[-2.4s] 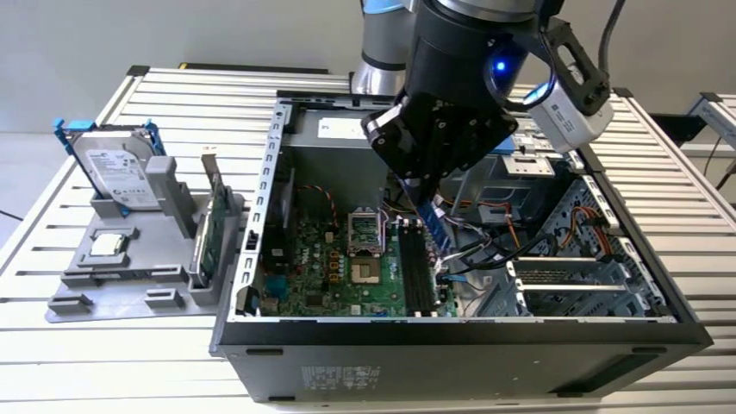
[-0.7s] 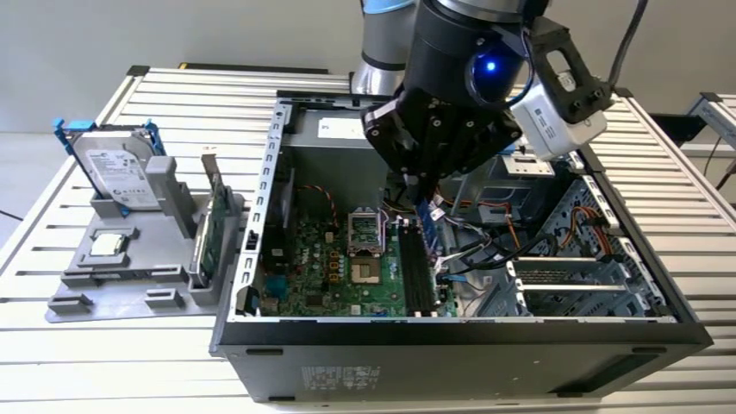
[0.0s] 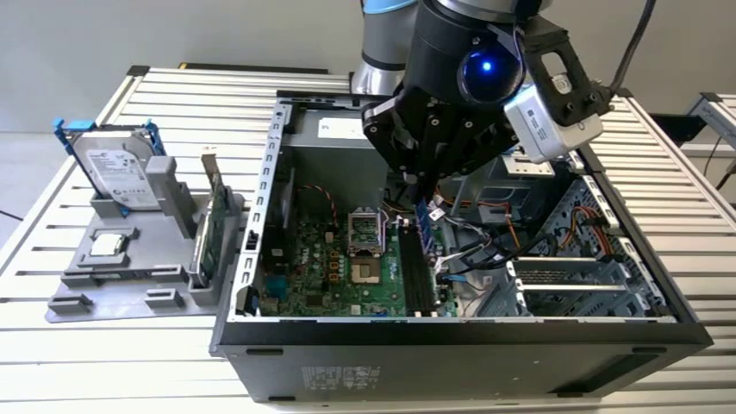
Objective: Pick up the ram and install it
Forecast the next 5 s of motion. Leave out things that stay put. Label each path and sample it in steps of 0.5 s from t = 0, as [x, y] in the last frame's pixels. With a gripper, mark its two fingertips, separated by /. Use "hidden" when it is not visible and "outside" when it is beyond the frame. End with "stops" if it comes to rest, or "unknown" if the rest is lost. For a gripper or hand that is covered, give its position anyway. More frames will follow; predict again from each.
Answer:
blue RAM stick: [419, 205] [419, 205] [419, 205] [420, 204] [423, 204] [427, 203] [432, 202] [436, 202] [439, 201] stops
gripper: [420, 196]/[420, 196] [420, 196]/[420, 196] [420, 196]/[420, 196] [420, 196]/[420, 196] [424, 195]/[424, 195] [428, 193]/[428, 193] [433, 192]/[433, 192] [436, 190]/[436, 190] [440, 189]/[440, 189] [443, 185]/[443, 185] [445, 182]/[445, 182]

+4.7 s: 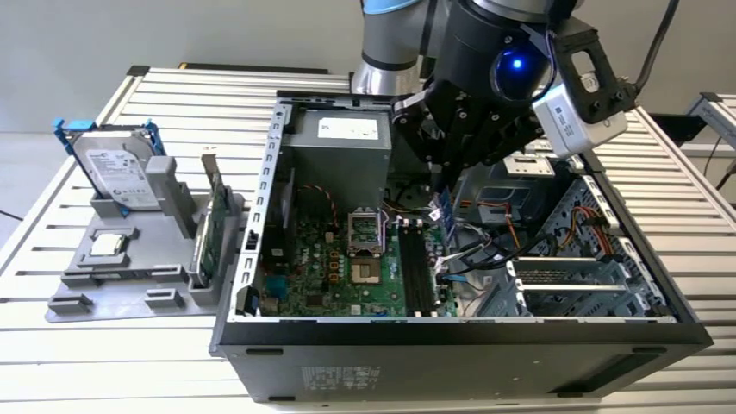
blue RAM stick: [443, 200] [446, 200] [448, 200] [451, 201] [453, 202] [456, 203] [456, 205] [455, 207] [455, 209] stops
gripper: [443, 183]/[443, 183] [447, 182]/[447, 182] [453, 187]/[453, 187] [456, 193]/[456, 193] [456, 194]/[456, 194] [456, 194]/[456, 194] [456, 195]/[456, 195] [455, 197]/[455, 197] stops

